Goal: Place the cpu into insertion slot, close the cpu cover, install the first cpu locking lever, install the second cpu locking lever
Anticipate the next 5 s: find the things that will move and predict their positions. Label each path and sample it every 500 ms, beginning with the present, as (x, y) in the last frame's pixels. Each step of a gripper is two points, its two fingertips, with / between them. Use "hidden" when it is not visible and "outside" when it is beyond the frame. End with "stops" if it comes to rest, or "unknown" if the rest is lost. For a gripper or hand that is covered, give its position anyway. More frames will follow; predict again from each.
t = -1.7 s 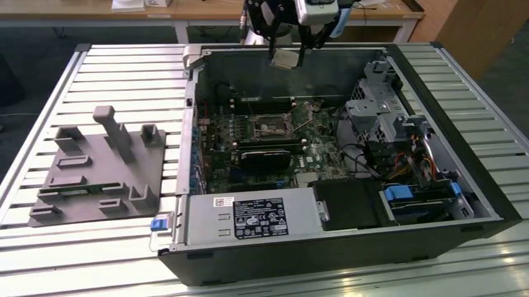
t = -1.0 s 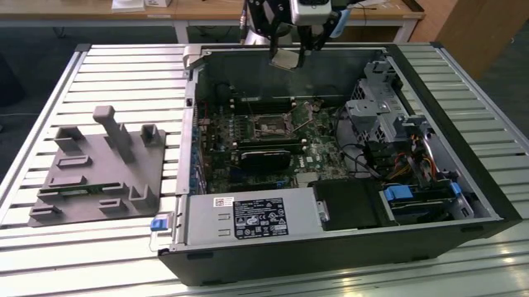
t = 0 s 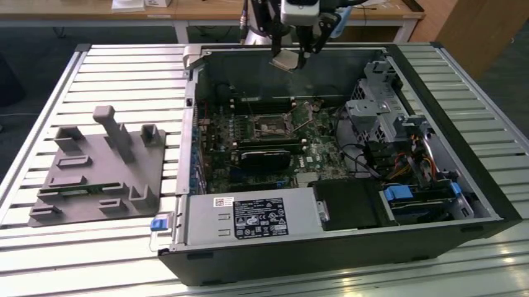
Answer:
square silver cpu: (285, 60) (285, 61) (286, 62) (286, 63) (286, 65) (286, 65) (285, 66) (285, 68) (284, 71) (284, 73) (283, 75)
gripper: (298, 77)/(277, 67) (299, 78)/(278, 67) (299, 79)/(279, 67) (298, 81)/(281, 68) (298, 82)/(282, 69) (297, 83)/(282, 69) (296, 85)/(282, 70) (295, 87)/(283, 72) (294, 89)/(283, 74) (293, 92)/(283, 76) (292, 94)/(283, 79)

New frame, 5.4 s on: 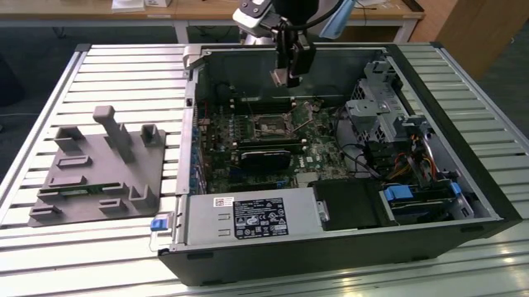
square silver cpu: (282, 78) (280, 80) (279, 82) (277, 85) (277, 88) (276, 91) (276, 94) (275, 97) (275, 99) (274, 102) (274, 104)
gripper: (290, 96)/(282, 80) (285, 97)/(278, 82) (283, 100)/(278, 85) (282, 103)/(278, 88) (281, 106)/(277, 91) (280, 109)/(277, 94) (280, 112)/(276, 97) (279, 114)/(275, 99) (279, 117)/(275, 102) (278, 120)/(275, 105) (278, 122)/(274, 107)

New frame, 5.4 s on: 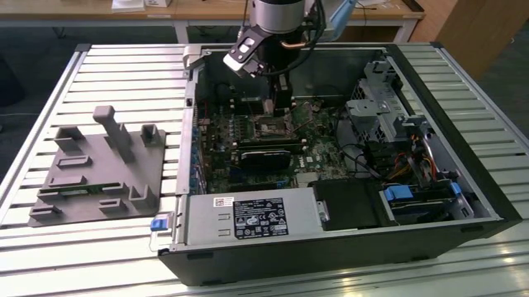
square silver cpu: (274, 106) (274, 109) (273, 110) (273, 112) (273, 113) (273, 116) (272, 117) (272, 118) stops
gripper: (277, 124)/(274, 109) (277, 126)/(273, 112) (277, 128)/(273, 113) (276, 128)/(273, 114) (276, 130)/(272, 116) (275, 132)/(272, 118) (275, 134)/(271, 119) stops

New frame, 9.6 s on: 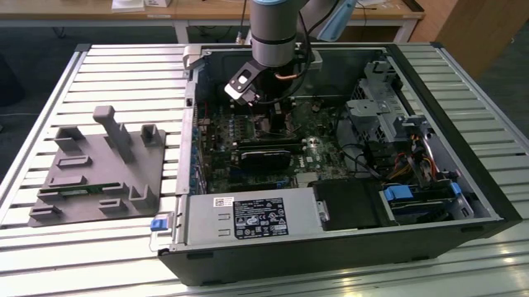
gripper: (274, 141)/(270, 125) (274, 138)/(270, 122) (274, 135)/(271, 123) (274, 132)/(272, 126) (273, 129)/(273, 129) (273, 128)/(273, 128) (273, 127)/(273, 127) (273, 126)/(273, 125) (274, 122)/(274, 122) (275, 116)/(274, 116) (275, 109)/(275, 109)

